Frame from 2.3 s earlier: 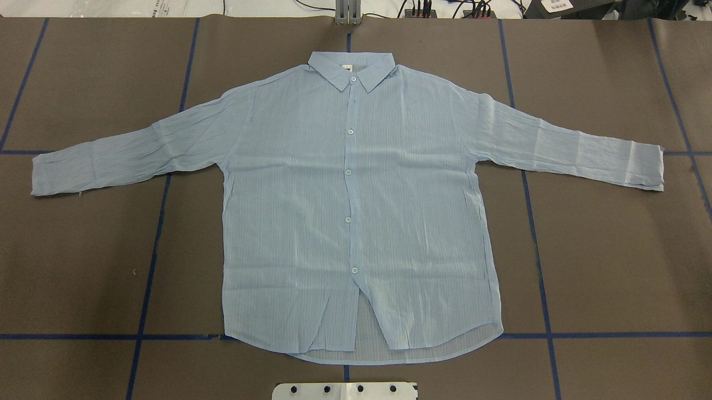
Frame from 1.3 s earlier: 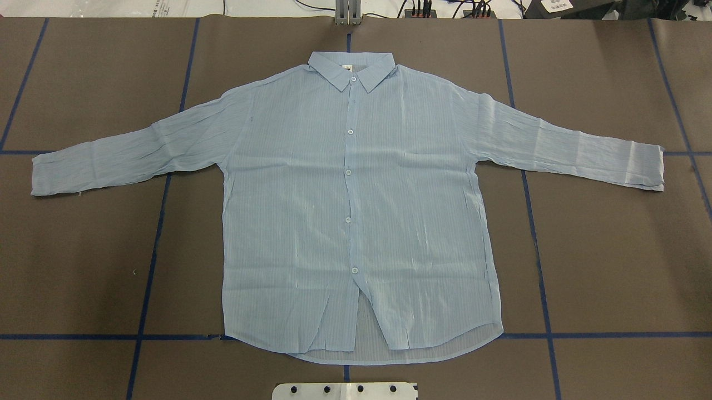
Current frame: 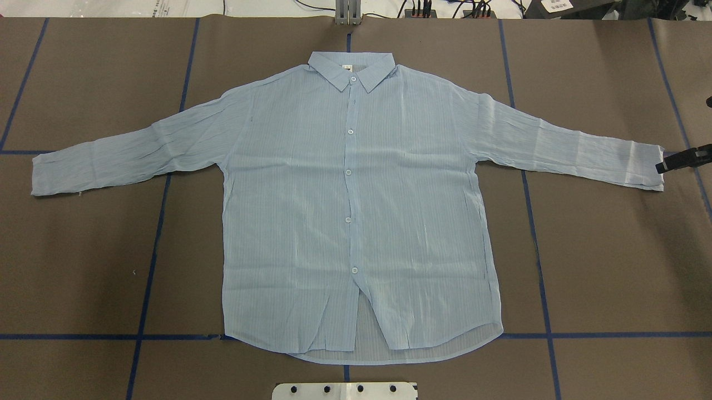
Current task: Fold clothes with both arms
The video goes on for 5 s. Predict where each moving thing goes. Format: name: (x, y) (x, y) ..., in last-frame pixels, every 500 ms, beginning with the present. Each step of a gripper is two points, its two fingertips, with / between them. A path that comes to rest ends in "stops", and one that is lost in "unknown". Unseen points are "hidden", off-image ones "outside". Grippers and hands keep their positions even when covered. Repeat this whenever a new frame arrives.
light blue button-up shirt: (356, 202) (356, 202) (356, 202) (355, 202) (354, 202) (352, 202) (347, 203) (340, 204) stops
robot's right gripper: (660, 169)/(693, 163) (647, 178)/(677, 172) (643, 181)/(664, 177) (643, 180)/(654, 178) (642, 167)/(647, 166) (630, 139)/(630, 139) (536, 96)/(537, 96) (423, 62)/(423, 62) (363, 64)/(364, 64) (329, 86)/(329, 86) (309, 108)/(309, 108)

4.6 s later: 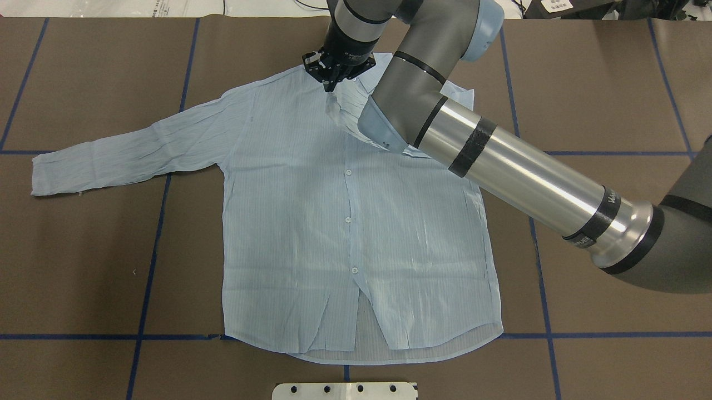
robot's left gripper: outside outside outside outside outside outside outside/(19, 139) (3, 153)/(40, 148) (21, 160)/(52, 157) (20, 165)/(47, 163) (24, 165)/(45, 164)
robot's right gripper: (327, 89)/(328, 89) (306, 110)/(306, 110) (299, 125)/(299, 125) (281, 139)/(290, 137) (251, 137)/(287, 131) (283, 129)/(326, 125) (379, 122)/(422, 116) (457, 133)/(500, 124) (472, 139)/(515, 130) stops

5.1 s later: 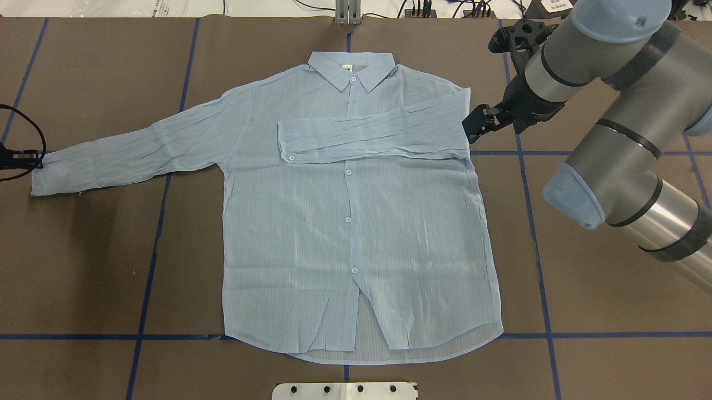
robot's left gripper: (28, 165)/(43, 164) (36, 163)/(38, 163) (26, 164)/(46, 163) (23, 164)/(49, 162) (24, 163)/(49, 161) (28, 163)/(48, 162) (36, 162)/(42, 161) (45, 153)/(45, 153) (75, 116)/(76, 116) (130, 76)/(131, 76) (194, 48)/(194, 48)
robot's right gripper: (470, 139)/(513, 130) (471, 139)/(513, 130) (470, 140)/(513, 131) (470, 142)/(512, 133) (470, 142)/(513, 133) (471, 142)/(513, 133) (471, 143)/(513, 134) (471, 143)/(514, 134) (490, 154)/(533, 144) (529, 166)/(572, 158) (575, 173)/(617, 166)

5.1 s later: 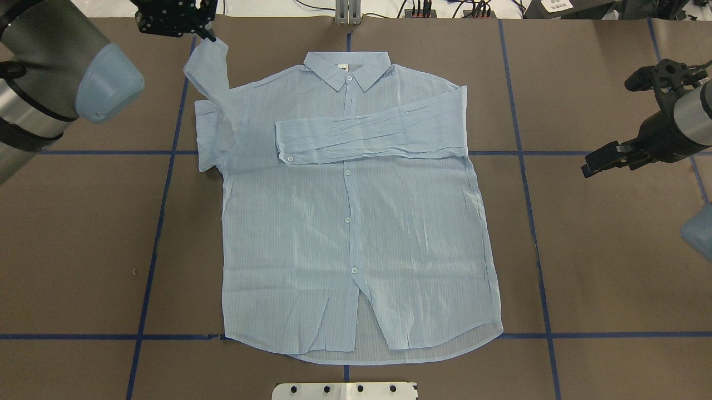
robot's left gripper: (211, 39)/(212, 39) (271, 18)/(272, 17) (318, 28)/(319, 28) (355, 37)/(355, 36) (386, 87)/(386, 86) (410, 144)/(411, 143) (419, 163)/(441, 145) (381, 168)/(416, 145) (303, 195)/(343, 178) (242, 210)/(288, 197) (237, 210)/(282, 197)
robot's right gripper: (584, 172)/(626, 165) (597, 169)/(640, 163) (598, 168)/(641, 162) (599, 167)/(642, 162) (600, 168)/(643, 163) (598, 167)/(640, 162) (594, 164)/(636, 158) (566, 168)/(608, 165) (512, 204)/(553, 202) (478, 246)/(520, 246) (475, 288)/(517, 285)

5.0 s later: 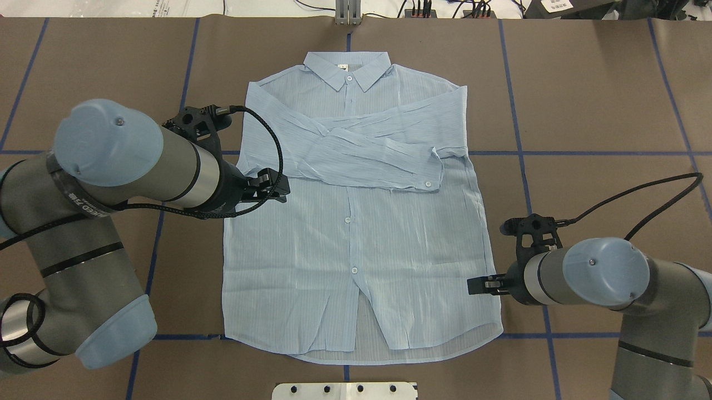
robot's left gripper: (237, 210)/(282, 197) (236, 206)/(281, 193) (234, 202)/(278, 189) (233, 199)/(276, 186) (229, 205)/(268, 193) (213, 252)/(251, 242) (213, 308)/(247, 298) (213, 319)/(240, 311) (216, 327)/(243, 320) (220, 330)/(241, 325) (227, 329)/(234, 327)
robot's right gripper: (475, 286)/(517, 284) (478, 310)/(516, 307) (484, 317)/(509, 315) (490, 320)/(504, 319) (496, 320)/(496, 320) (497, 317)/(497, 317) (498, 314)/(498, 314) (497, 313)/(497, 313) (498, 311)/(498, 311) stops

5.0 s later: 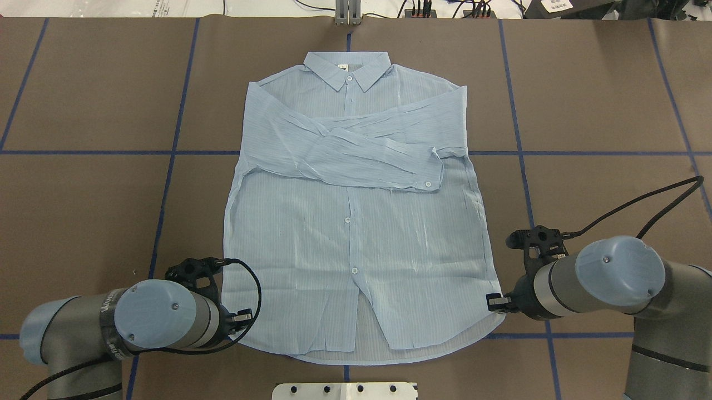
light blue button-up shirt: (358, 213) (358, 213) (358, 211) (358, 197) (357, 172) (355, 154) (355, 142) (357, 135) (354, 134) (352, 131) (352, 128)
robot's left gripper: (226, 329)/(235, 327) (232, 326)/(232, 326) (227, 321)/(227, 321) (224, 277)/(224, 277) (210, 236)/(210, 236) (225, 199)/(225, 199) (240, 132)/(240, 132) (248, 101)/(248, 101) (246, 88)/(246, 88) (239, 81)/(239, 81) (231, 81)/(231, 81)
robot's right gripper: (499, 307)/(499, 307) (497, 303)/(498, 303) (501, 291)/(501, 291) (504, 259)/(504, 259) (510, 208)/(510, 208) (487, 163)/(487, 163) (485, 122)/(485, 122) (481, 93)/(481, 93) (469, 82)/(469, 82) (463, 74)/(464, 74) (470, 76)/(471, 76)

